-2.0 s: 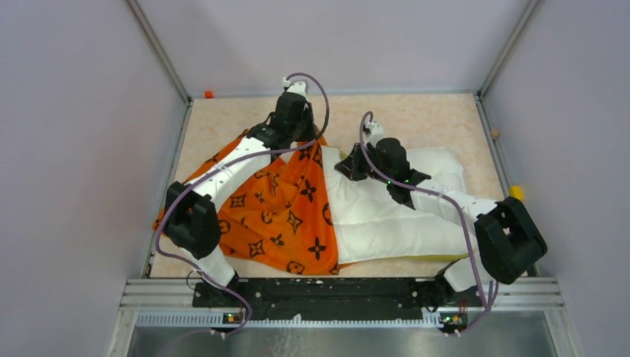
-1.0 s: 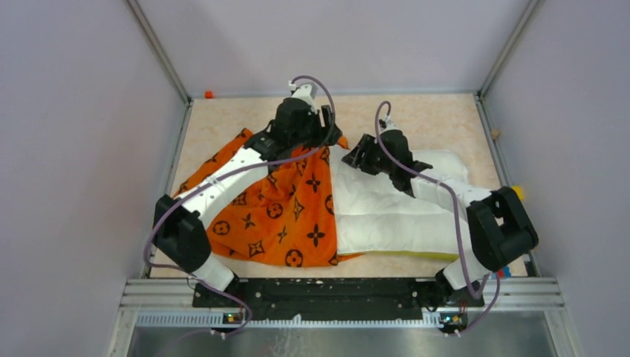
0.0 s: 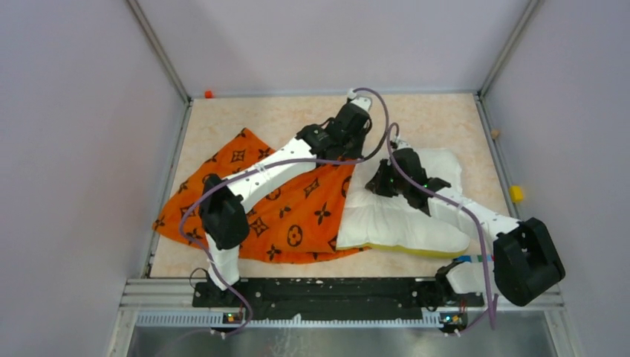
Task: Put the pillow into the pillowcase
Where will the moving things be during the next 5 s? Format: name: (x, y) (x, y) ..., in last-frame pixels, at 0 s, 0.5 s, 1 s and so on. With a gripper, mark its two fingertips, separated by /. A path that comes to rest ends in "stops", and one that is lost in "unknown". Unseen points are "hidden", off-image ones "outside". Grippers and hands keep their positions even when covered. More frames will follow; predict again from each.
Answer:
white pillow with yellow edge: (402, 202) (395, 200) (395, 200) (395, 200) (393, 200) (389, 200) (383, 200) (390, 196) (398, 191) (388, 205) (374, 221)
orange patterned pillowcase: (266, 202) (259, 187) (259, 183) (259, 183) (259, 181) (259, 177) (257, 172) (261, 174) (265, 180) (279, 176) (297, 170)
robot's left gripper: (358, 150)/(358, 150) (354, 166)/(355, 166) (317, 163)/(339, 167) (290, 204)/(308, 205) (305, 223)/(323, 224) (311, 205)/(311, 205) (338, 195)/(338, 195) (330, 156)/(330, 156) (341, 148)/(341, 148) (341, 140)/(341, 140) (367, 122)/(367, 122)
robot's right gripper: (367, 186)/(368, 186) (365, 175)/(366, 175) (344, 187)/(368, 180) (339, 229)/(360, 212) (346, 216)/(346, 216) (334, 197)/(334, 197) (324, 177)/(325, 177) (327, 150)/(350, 147) (357, 194)/(383, 179) (368, 174)/(368, 174) (362, 159)/(362, 158)

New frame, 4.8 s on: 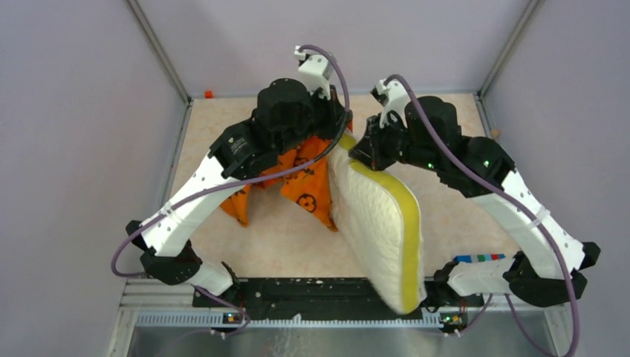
white pillow with yellow edge: (378, 219) (366, 225) (371, 220) (370, 220) (367, 213) (376, 192) (374, 202) (374, 204) (374, 204) (375, 204) (366, 203)
orange patterned pillowcase: (290, 173) (311, 166) (307, 153) (307, 153) (308, 154) (305, 158) (304, 159) (304, 159) (305, 154) (303, 147) (297, 139)
robot's left gripper: (351, 114)/(351, 114) (366, 131)/(393, 141) (313, 171)/(340, 182) (321, 182)/(339, 190) (346, 177)/(346, 177) (366, 152)/(366, 152) (360, 160)/(360, 160) (336, 145)/(359, 148) (280, 184)/(305, 184) (282, 223)/(308, 221) (317, 193)/(317, 193)
robot's right gripper: (351, 151)/(351, 151) (389, 184)/(389, 184) (386, 163)/(398, 166) (379, 185)/(402, 188) (378, 208)/(378, 209) (364, 168)/(365, 168) (374, 182)/(396, 186) (336, 208)/(358, 198) (340, 207)/(347, 203) (341, 205)/(341, 205) (336, 199)/(337, 198)

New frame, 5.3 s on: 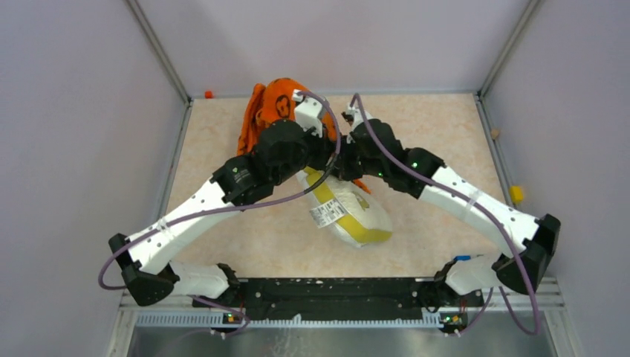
white pillow with yellow edge: (347, 199) (335, 204) (344, 204) (358, 203) (376, 205) (375, 201) (366, 188) (370, 198) (368, 199) (367, 190) (397, 140)
orange patterned pillowcase: (285, 123) (285, 135) (292, 139) (300, 140) (311, 141) (313, 140) (293, 150) (287, 180) (289, 181) (289, 180) (307, 176)
robot's left gripper: (338, 147)/(338, 147) (358, 143)/(358, 143) (363, 148)/(363, 148) (348, 131)/(371, 137) (321, 134)/(343, 139) (329, 152)/(329, 152) (337, 165)/(337, 165) (323, 190)/(333, 192) (319, 131)/(341, 134) (318, 131)/(319, 131) (334, 105)/(334, 105)
robot's right gripper: (327, 169)/(328, 169) (332, 183)/(332, 183) (359, 156)/(381, 159) (395, 154)/(420, 159) (387, 172)/(411, 177) (382, 204)/(387, 205) (371, 174)/(371, 174) (379, 158)/(401, 164) (401, 183)/(422, 192) (402, 180)/(402, 180) (419, 92)/(419, 92)

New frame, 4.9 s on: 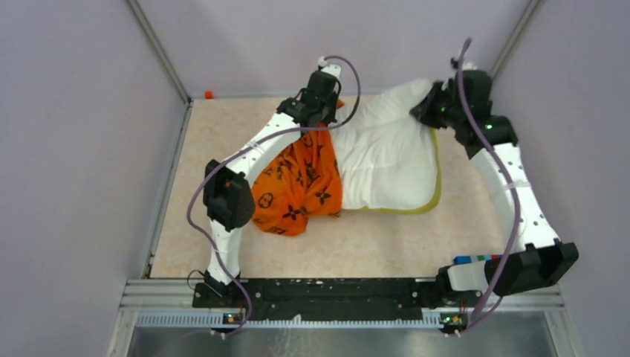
white pillow with yellow edge: (384, 154) (424, 102) (372, 141) (329, 172) (319, 198) stops
orange patterned pillowcase: (297, 178) (348, 160) (356, 146) (361, 132) (360, 130) (356, 131) stops
robot's left gripper: (330, 113)/(330, 113) (365, 57)/(365, 57) (293, 174)/(304, 167) (246, 174)/(265, 157) (232, 156)/(252, 141) (290, 188)/(309, 181) (299, 204)/(299, 204) (300, 202)/(300, 202) (296, 197)/(296, 197) (283, 194)/(295, 189) (268, 235)/(289, 223)
robot's right gripper: (413, 110)/(413, 110) (474, 18)/(474, 18) (289, 191)/(289, 191) (277, 191)/(277, 191) (256, 193)/(274, 179) (329, 116)/(350, 105) (335, 122)/(335, 122) (312, 159)/(312, 158) (314, 136)/(336, 126) (320, 145)/(332, 134) (327, 133)/(327, 133)

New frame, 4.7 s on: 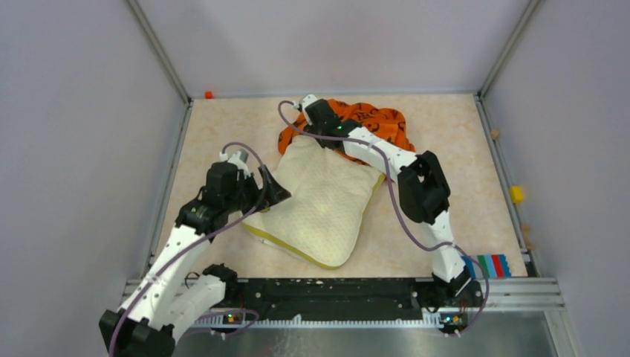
white pillow with yellow edge: (316, 200) (321, 197) (324, 185) (314, 142) (306, 117) (302, 149) (300, 195) (298, 195) (297, 198) stops
orange patterned pillowcase: (352, 132) (354, 132) (355, 130) (349, 114) (345, 108) (340, 121) (331, 130) (335, 130) (336, 136) (340, 146) (340, 144)
robot's left gripper: (267, 204)/(289, 195) (281, 242)/(299, 230) (294, 222)/(294, 222) (292, 140)/(292, 140) (297, 80)/(297, 80) (286, 155)/(287, 155) (272, 221)/(272, 221) (273, 222)/(273, 222) (272, 215)/(272, 215) (273, 222)/(273, 222) (275, 222)/(275, 222)
robot's right gripper: (326, 135)/(326, 135) (328, 129)/(328, 129) (326, 123)/(327, 123) (311, 115)/(311, 115) (325, 82)/(325, 82) (322, 160)/(333, 156) (332, 161)/(351, 152) (326, 154)/(326, 153) (326, 203)/(328, 202) (270, 132)/(288, 119) (276, 151)/(283, 144)

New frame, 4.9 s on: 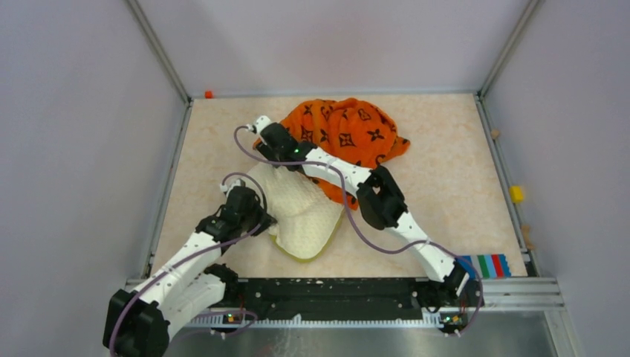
white pillow with yellow edge: (296, 201) (299, 203) (306, 194) (303, 192) (304, 193) (337, 194) (380, 186) (341, 181) (332, 203) (328, 206) (301, 211)
orange patterned pillowcase: (340, 144) (341, 144) (342, 140) (337, 139) (337, 139) (360, 133) (393, 129) (377, 139) (366, 144) stops
robot's left gripper: (274, 222)/(274, 222) (276, 221)/(276, 221) (274, 207)/(274, 207) (265, 210)/(278, 203) (269, 196)/(297, 194) (311, 209)/(311, 209) (319, 183)/(319, 183) (250, 153)/(273, 141) (300, 149)/(325, 150) (342, 205)/(347, 205) (301, 213)/(301, 213)
robot's right gripper: (275, 155)/(286, 145) (269, 148)/(269, 148) (295, 192)/(310, 183) (360, 162)/(380, 163) (362, 167)/(372, 172) (375, 144)/(375, 144) (356, 98)/(357, 98) (293, 122)/(311, 120) (327, 93)/(351, 91) (366, 139)/(379, 138) (415, 88)/(415, 88)

